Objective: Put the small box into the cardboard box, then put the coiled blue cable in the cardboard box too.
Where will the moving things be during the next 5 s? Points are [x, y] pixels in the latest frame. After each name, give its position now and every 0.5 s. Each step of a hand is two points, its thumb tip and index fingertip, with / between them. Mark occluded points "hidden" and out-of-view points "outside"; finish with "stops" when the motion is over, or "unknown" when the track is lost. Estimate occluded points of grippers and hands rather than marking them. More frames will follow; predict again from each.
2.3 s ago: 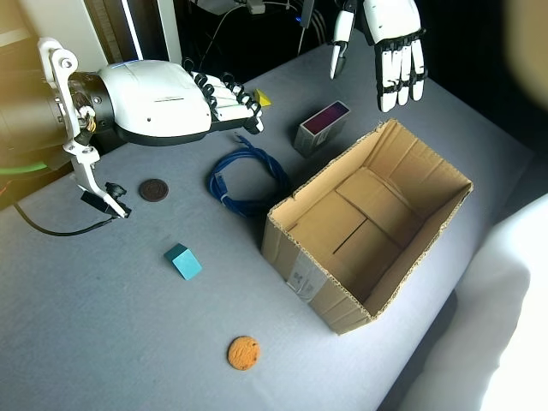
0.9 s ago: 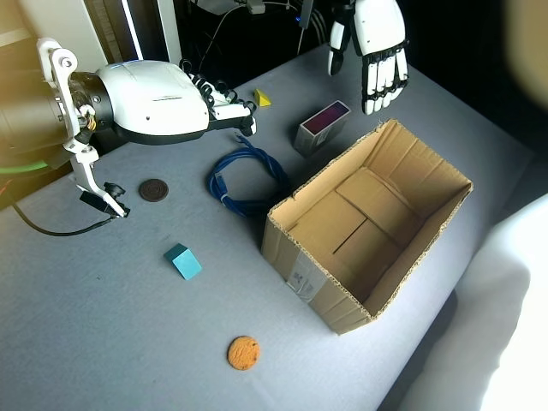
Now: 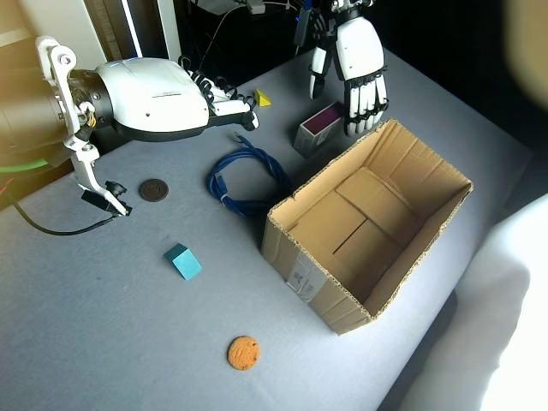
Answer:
small grey and purple mouse box: [322, 128] [322, 128] [318, 126] [327, 120] [336, 114] [365, 107] [404, 98] [433, 96] [448, 102] [427, 120] [404, 134]
left robot hand: [213, 124]/[252, 128] [212, 121]/[250, 125] [217, 121]/[255, 126] [220, 142]/[260, 151] [223, 163]/[265, 177] [224, 170]/[267, 185] [224, 164]/[266, 178] [224, 161]/[265, 173] [224, 160]/[265, 172] [225, 162]/[267, 174] [227, 165]/[270, 178]
right robot hand: [313, 97]/[350, 134] [304, 107]/[341, 145] [303, 111]/[336, 147] [318, 105]/[346, 136] [332, 99]/[356, 125] [361, 94]/[384, 116] [395, 86]/[424, 105] [421, 83]/[452, 101] [437, 84]/[468, 105] [419, 96]/[446, 122] [400, 110]/[420, 138]

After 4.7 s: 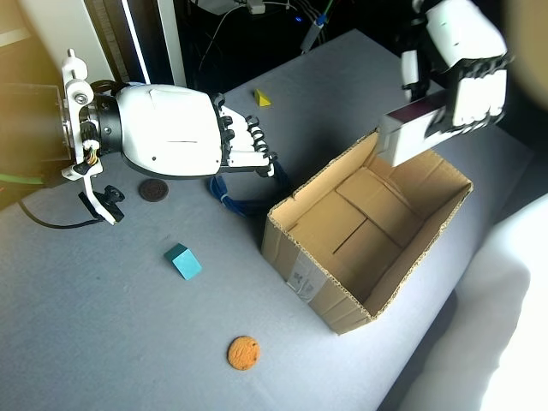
small grey and purple mouse box: [416, 128] [396, 139] [396, 147] [367, 197] [353, 221] stops
left robot hand: [226, 163]/[268, 176] [228, 167]/[271, 180] [228, 166]/[270, 178] [229, 167]/[271, 178] [231, 174]/[274, 185] [224, 184]/[268, 195] [214, 187]/[258, 197] [208, 185]/[256, 192] [211, 187]/[258, 193] [213, 190]/[260, 196] [214, 190]/[260, 196]
right robot hand: [410, 102]/[434, 130] [393, 115]/[411, 143] [397, 126]/[427, 160] [407, 130]/[458, 162] [424, 116]/[481, 141] [412, 97]/[457, 123] [374, 84]/[402, 117] [340, 74]/[353, 111] [319, 67]/[312, 97] [310, 63]/[294, 93] [306, 63]/[287, 93]

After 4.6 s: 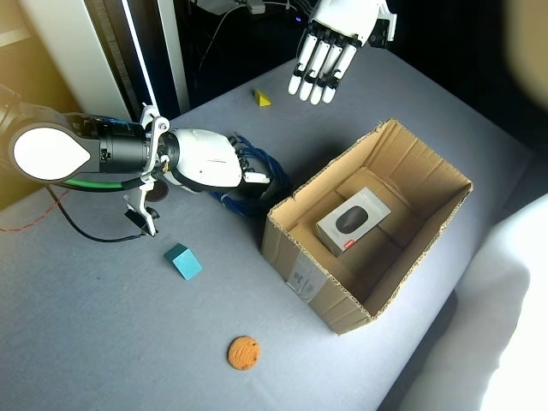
coiled blue cable: [248, 180] [248, 180] [247, 180] [242, 173] [241, 143] [255, 118] [285, 104] [330, 121] [369, 153] [390, 177] [406, 186]
left robot hand: [213, 190]/[260, 196] [214, 191]/[260, 196] [216, 192]/[257, 196] [218, 189]/[241, 188] [215, 163]/[240, 160] [221, 147]/[249, 137] [239, 139]/[272, 125] [278, 151]/[309, 145] [314, 179]/[344, 183] [334, 202]/[365, 204] [349, 215]/[382, 217]
right robot hand: [309, 63]/[292, 92] [305, 63]/[286, 93] [301, 63]/[281, 94] stops

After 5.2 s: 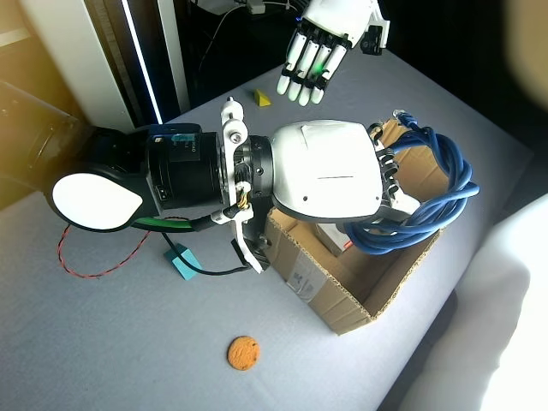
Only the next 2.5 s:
small grey and purple mouse box: [353, 221] [353, 221] [345, 215] [339, 210] stops
coiled blue cable: [409, 189] [414, 183] [386, 207] [363, 225] stops
left robot hand: [352, 219]/[386, 222] [358, 213]/[393, 215] [361, 214]/[403, 218] [361, 205]/[408, 207] [312, 161]/[356, 158] [265, 128]/[308, 122]

